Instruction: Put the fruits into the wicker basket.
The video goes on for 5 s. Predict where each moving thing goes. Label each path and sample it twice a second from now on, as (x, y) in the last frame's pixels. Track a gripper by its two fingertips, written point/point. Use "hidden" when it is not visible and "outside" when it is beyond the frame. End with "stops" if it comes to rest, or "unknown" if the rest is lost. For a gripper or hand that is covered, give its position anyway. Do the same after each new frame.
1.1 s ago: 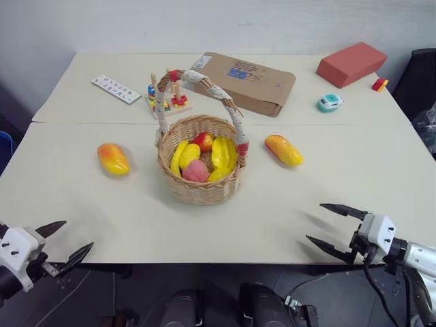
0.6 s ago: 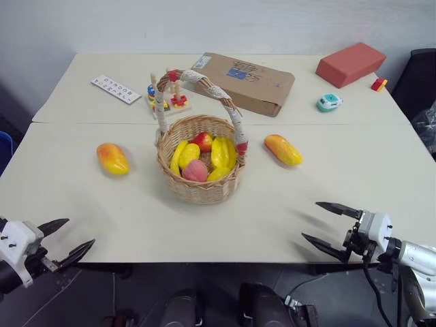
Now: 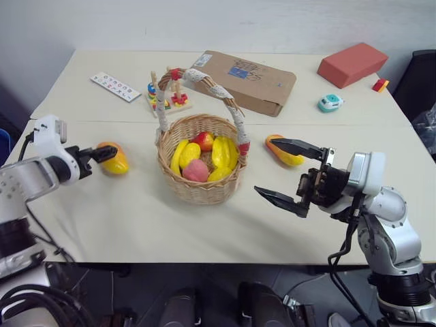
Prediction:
plump orange-yellow mango: (113, 159) (116, 154) (133, 151) (191, 147) (209, 150) (204, 151) (208, 149) stops
slender red-yellow mango: (284, 150) (284, 150) (284, 150) (288, 151) (283, 149) (278, 147) (282, 145) (290, 141) (286, 149) (215, 168) (188, 161)
wicker basket with handle: (202, 151) (202, 151) (203, 150) (207, 149) (201, 149) (195, 149) (198, 147) stops
left gripper: (113, 146)/(118, 151) (123, 153)/(131, 156) (121, 151)/(146, 163) (169, 131)/(187, 161) (149, 117)/(161, 152) (86, 114)/(95, 156) (89, 128)/(97, 164) (102, 138)/(112, 173) (109, 143)/(119, 178) stops
right gripper: (270, 140)/(254, 187) (260, 130)/(241, 176) (280, 147)/(259, 183) (313, 167)/(288, 191) (335, 174)/(309, 195) (357, 168)/(334, 186) (290, 134)/(275, 151) (293, 136)/(279, 155) (291, 141)/(280, 156) (222, 153)/(211, 177) (205, 143)/(193, 174)

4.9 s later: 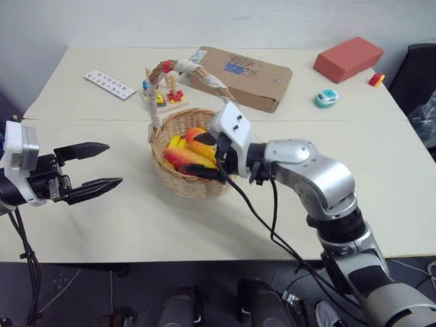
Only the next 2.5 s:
plump orange-yellow mango: (206, 146) (206, 146) (203, 146) (211, 149) (331, 135) (345, 138)
slender red-yellow mango: (190, 161) (180, 161) (175, 161) (183, 163) (296, 130) (313, 132)
wicker basket with handle: (196, 145) (196, 145) (193, 145) (202, 149) (327, 130) (341, 134)
left gripper: (110, 146)/(123, 179) (108, 146)/(121, 180) (116, 138)/(128, 172) (114, 141)/(128, 174) (127, 139)/(138, 171) (136, 143)/(146, 174)
right gripper: (193, 138)/(179, 168) (251, 164)/(247, 198) (232, 118)/(219, 145) (228, 133)/(227, 140) (354, 125)/(346, 129) (395, 141)/(368, 151)

